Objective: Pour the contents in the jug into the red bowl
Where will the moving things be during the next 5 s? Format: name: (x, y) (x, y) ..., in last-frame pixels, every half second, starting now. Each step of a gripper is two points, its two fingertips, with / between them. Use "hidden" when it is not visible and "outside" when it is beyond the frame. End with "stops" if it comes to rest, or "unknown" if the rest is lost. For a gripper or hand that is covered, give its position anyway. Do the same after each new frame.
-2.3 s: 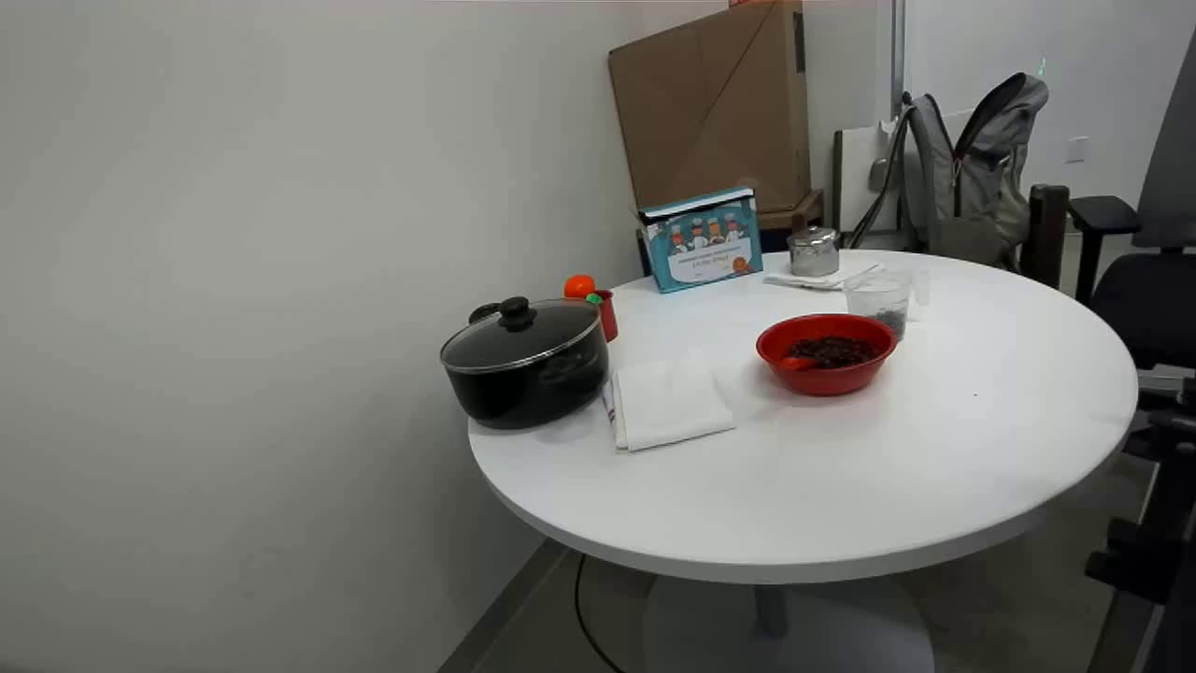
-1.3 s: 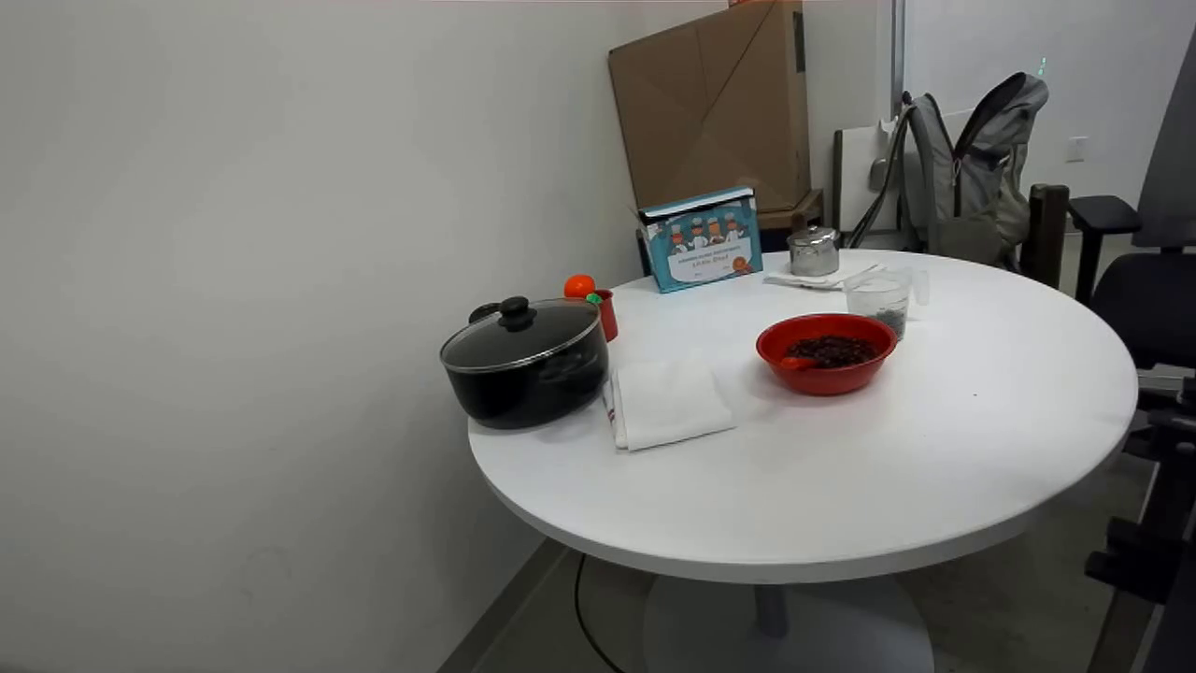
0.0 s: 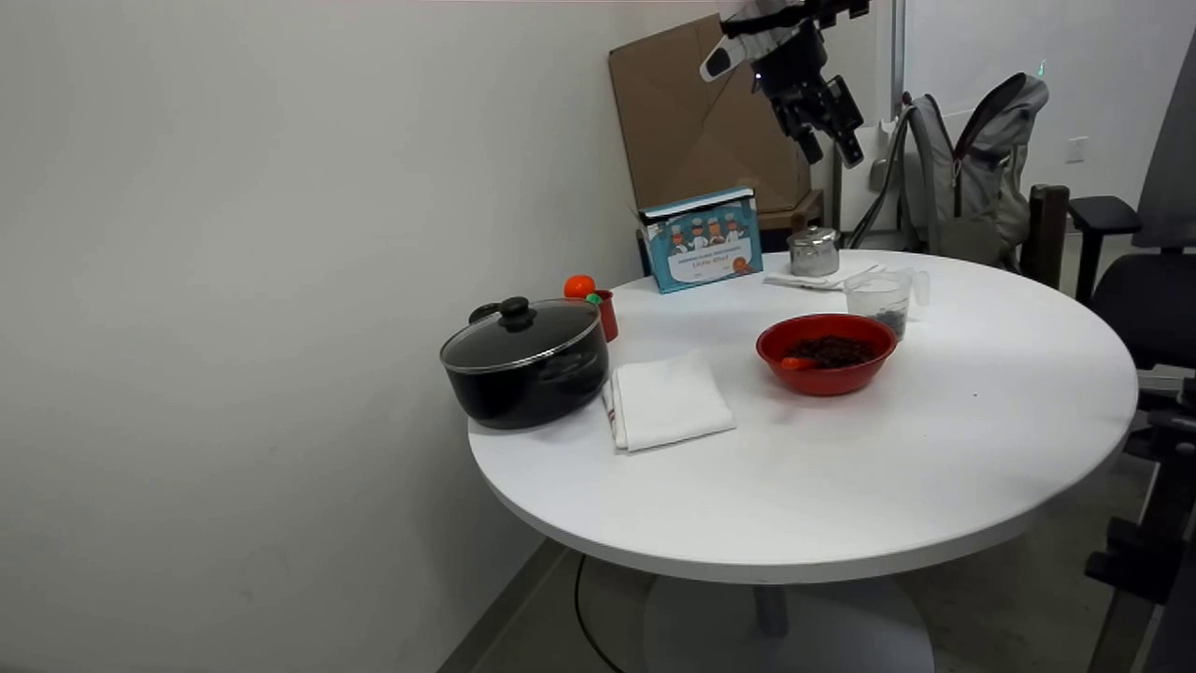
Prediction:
clear plastic measuring jug: (880, 303) (880, 303) (880, 303) (880, 303) (880, 303) (880, 303) (880, 303) (879, 304) (874, 305) (854, 293) (821, 267)
gripper: (818, 161)/(855, 165) (816, 168)/(852, 174) (804, 137)/(838, 147) (897, 142)/(935, 154) (915, 199)/(954, 214) (909, 237)/(949, 253) (903, 261)/(947, 278) (896, 280)/(928, 291) (898, 289)/(912, 293) (888, 292)/(902, 295) (847, 262)/(862, 265)

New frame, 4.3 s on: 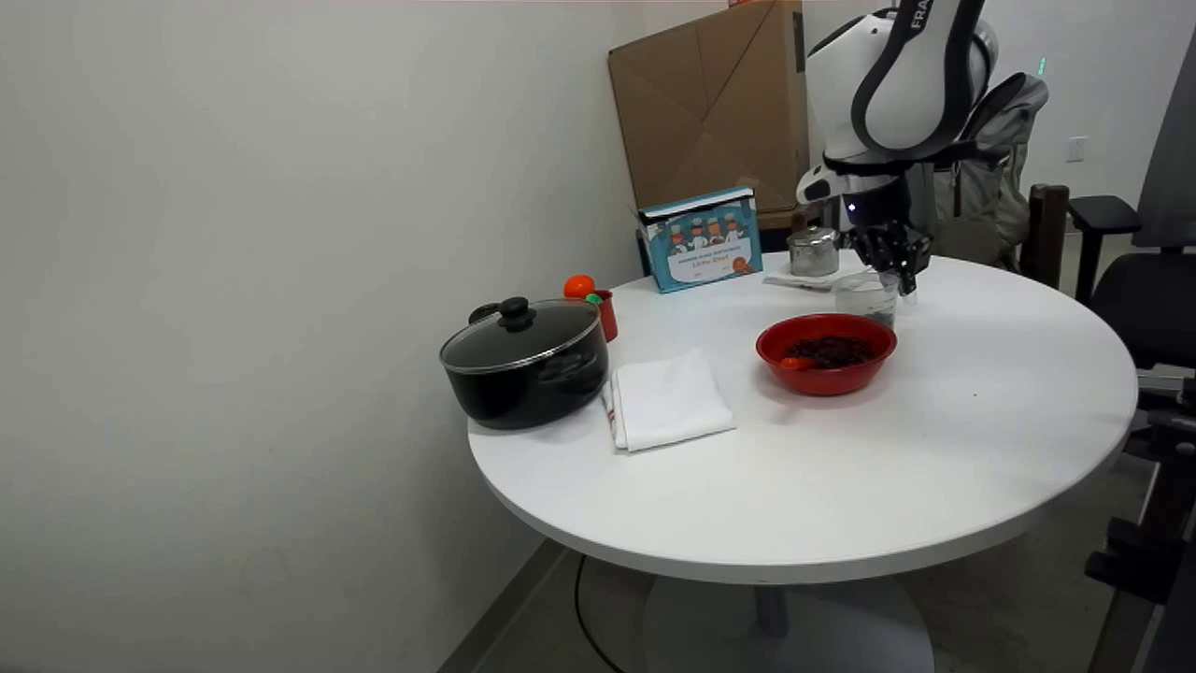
clear plastic measuring jug: (869, 305) (837, 279) (804, 254) (822, 231) (850, 214) (882, 228) hidden hidden hidden (790, 208) (785, 197)
gripper: (894, 290)/(907, 294) (869, 283)/(883, 287) (818, 231)/(834, 233) (783, 176)/(802, 176) (849, 168)/(872, 169) (870, 185)/(894, 189) (833, 172)/(855, 176) (805, 182)/(826, 184) (787, 182)/(808, 182) (781, 162)/(801, 161) (781, 149)/(802, 146)

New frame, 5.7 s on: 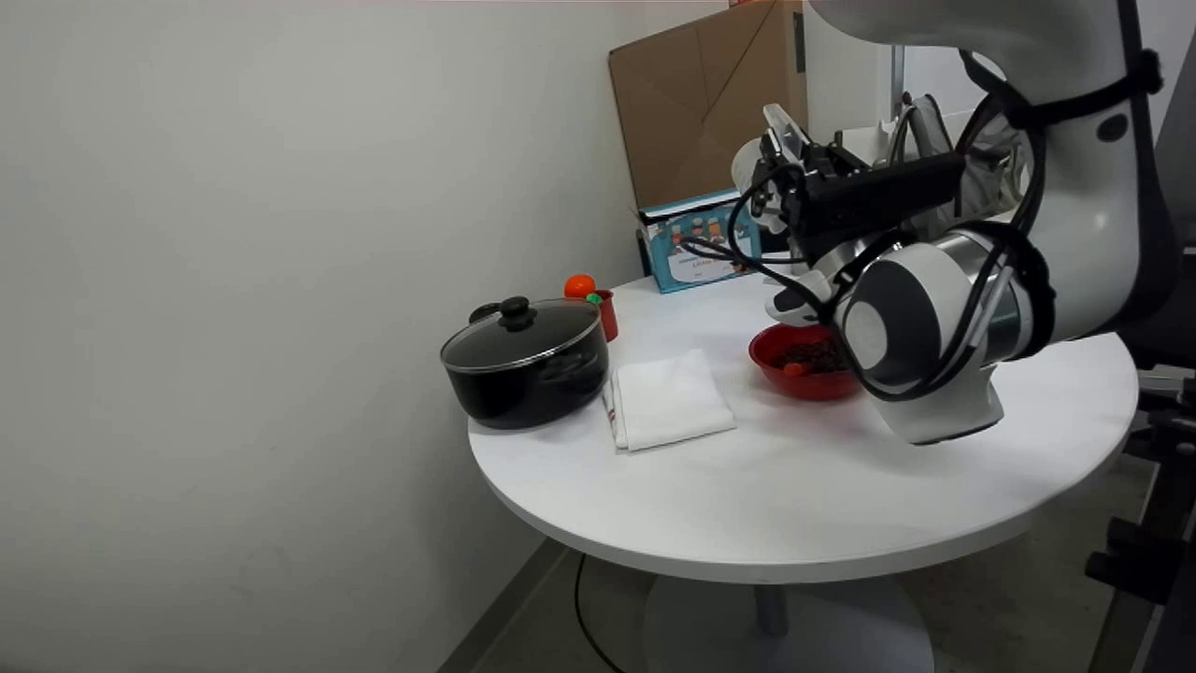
clear plastic measuring jug: (766, 179) hidden hidden hidden (832, 219) (881, 255) (903, 283) (875, 266) (833, 233) (835, 235) (863, 280)
gripper: (762, 137)/(782, 133) (785, 177)/(806, 173) (815, 211)/(836, 207) (801, 191)/(821, 187) (819, 183)/(837, 179) (874, 234)/(893, 230) (924, 267)/(944, 264) (869, 273)/(886, 272) (845, 224)/(859, 226) (863, 220)/(874, 225) (895, 266)/(905, 272)

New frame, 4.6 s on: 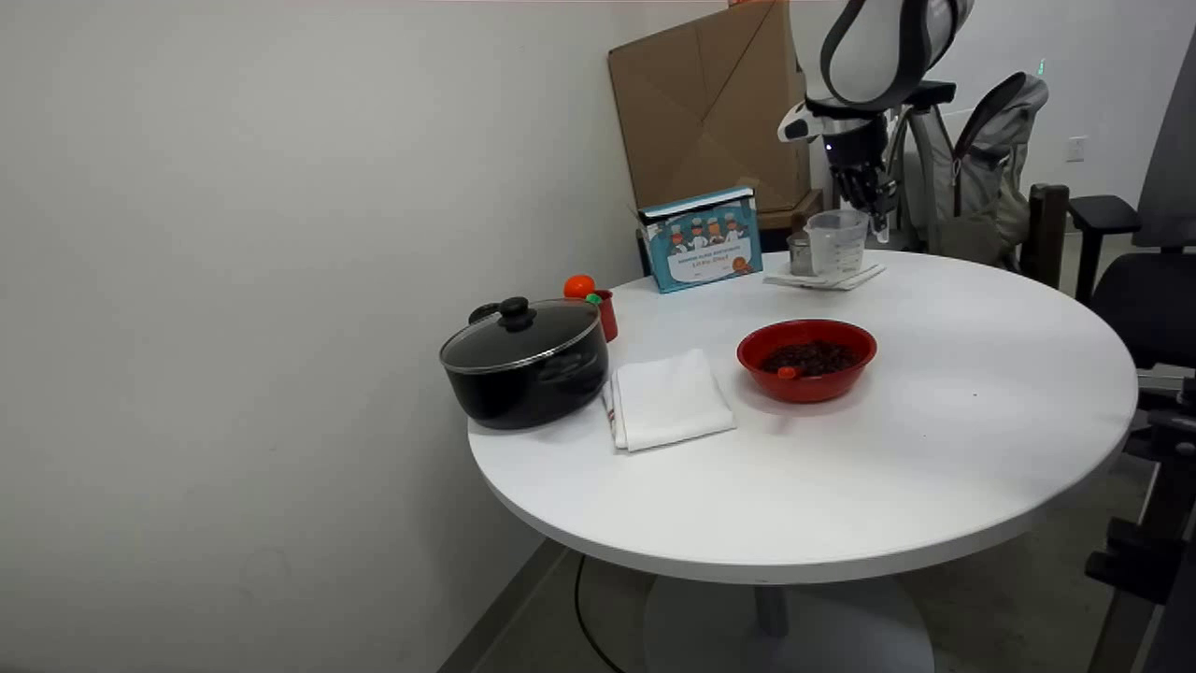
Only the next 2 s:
clear plastic measuring jug: (839, 241) (869, 290) stops
gripper: (869, 227)/(879, 232) (902, 275)/(912, 281) (917, 280)/(939, 295) (893, 195)/(918, 213) (877, 126)/(883, 148)

